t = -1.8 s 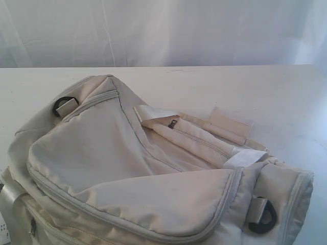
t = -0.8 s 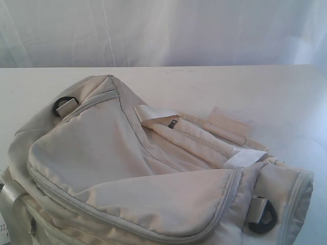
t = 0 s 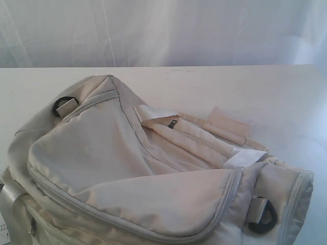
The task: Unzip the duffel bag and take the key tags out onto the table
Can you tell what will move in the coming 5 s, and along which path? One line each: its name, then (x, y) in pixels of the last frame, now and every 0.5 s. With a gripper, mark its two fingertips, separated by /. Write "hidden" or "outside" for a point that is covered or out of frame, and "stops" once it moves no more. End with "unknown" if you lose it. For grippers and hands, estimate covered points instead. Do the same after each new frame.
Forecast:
beige duffel bag: (143, 179) (143, 179) (143, 179) (143, 179) (141, 177) (138, 175) (136, 167) stops
robot's left gripper: outside outside (39, 67)/(40, 68) (54, 86)/(80, 91) (73, 108)/(85, 109) (59, 115)/(65, 115) (27, 126)/(35, 125) (29, 132)/(36, 130) (21, 86)/(47, 82) (94, 77)/(116, 76) (115, 108)/(129, 107)
robot's right gripper: outside outside outside (292, 171)/outside (270, 202)/(305, 210) (275, 180)/(278, 180) (249, 112)/(252, 112) (248, 117)/(254, 118) (236, 67)/(265, 69) (197, 90)/(221, 93) (196, 95)/(219, 97)

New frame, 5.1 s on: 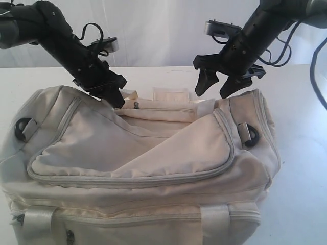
beige duffel bag: (138, 167) (136, 161) (136, 158) (137, 158) (139, 159) (139, 159) (139, 159) (139, 159) (139, 159) (142, 156) (143, 155)
robot's left gripper: (124, 107)/(127, 106) (122, 58)/(123, 58) (120, 52)/(121, 52) (117, 53)/(120, 54) (123, 31)/(147, 22) (173, 60)/(186, 75) (204, 75)/(220, 88) (211, 81)/(222, 88) (216, 84)/(217, 85) (213, 67)/(215, 68) (212, 62)/(214, 63)
robot's right gripper: (196, 95)/(219, 98) (195, 89)/(217, 91) (199, 107)/(213, 109) (206, 77)/(207, 77) (209, 68)/(209, 68) (209, 70)/(209, 70) (207, 66)/(207, 66) (206, 63)/(206, 63) (205, 61)/(209, 62) (213, 51)/(238, 54) (232, 62)/(251, 57)

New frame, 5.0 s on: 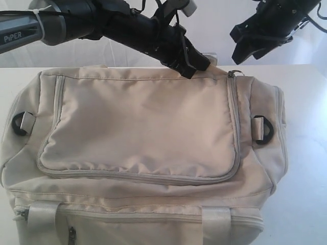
robot's left gripper: (212, 62)/(214, 63) (212, 62)/(214, 63) (213, 63)/(214, 64) (213, 63)/(214, 64) (213, 63)/(214, 64) (212, 63)/(214, 64) (212, 61)/(213, 62) (211, 58)/(212, 59) (211, 56)/(213, 57) (212, 58)/(214, 59) (198, 59)/(200, 59)
robot's right gripper: (232, 62)/(251, 57) (238, 64)/(252, 55) (246, 72)/(253, 56) (237, 83)/(242, 67) (235, 79)/(235, 78) (244, 59)/(244, 58) (247, 71)/(248, 71) (248, 84)/(248, 84) (262, 122)/(262, 122) (260, 169)/(261, 169) (252, 155)/(252, 155)

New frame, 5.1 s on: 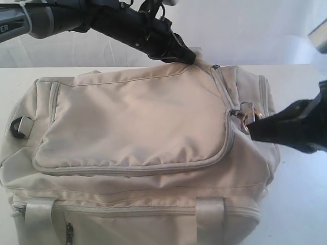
beige duffel bag: (141, 155) (138, 154) (138, 156) (136, 158) (136, 160) stops
robot's left gripper: (194, 57)/(195, 58) (181, 59)/(183, 59) (172, 64)/(177, 65) (173, 45)/(191, 48) (195, 86)/(216, 85) (206, 102)/(222, 100) (219, 80)/(221, 80) (226, 91)/(220, 111) (221, 116)/(220, 118) (219, 100)/(216, 105) (234, 111)/(222, 128)
robot's right gripper: (250, 136)/(251, 135) (244, 130)/(245, 130) (241, 123)/(242, 122) (224, 120)/(225, 119) (242, 142)/(242, 142) (241, 137)/(241, 137) (241, 156)/(242, 156) stops

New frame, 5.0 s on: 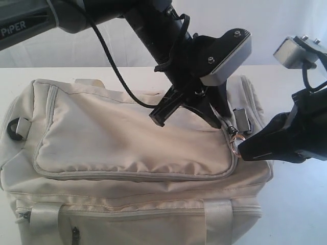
robot's left gripper: (234, 111)/(222, 128) (221, 116)/(219, 120) (224, 103)/(222, 107) (225, 101)/(223, 105) (225, 101)/(223, 105) (223, 101)/(221, 105) (223, 99)/(221, 103) (202, 56)/(200, 82) (123, 46)/(128, 55) (24, 113)/(25, 115) outside
robot's right gripper: (241, 155)/(241, 155) (240, 165)/(240, 165) (213, 209)/(213, 209) (156, 211)/(157, 211) (81, 241)/(81, 240) (2, 242)/(3, 242) outside outside outside/(180, 223) (156, 228)/(175, 192) (143, 166)/(165, 141)

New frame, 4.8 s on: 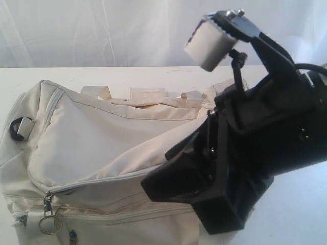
robot's left gripper: outside outside outside (12, 239)/outside (34, 221)/outside (53, 207)/(68, 234) (60, 209)/(76, 232) (70, 219)/(73, 222) (48, 236)/(50, 240) outside (8, 238)/(10, 243)
robot's right gripper: (145, 192)/(168, 163) (190, 146)/(191, 144) (183, 155)/(183, 155) (183, 158)/(183, 158) (183, 158)/(183, 158) (183, 159)/(183, 159) (183, 159)/(183, 159) (184, 160)/(184, 160) (183, 161)/(183, 161) (183, 161)/(183, 161) (172, 156)/(172, 156)

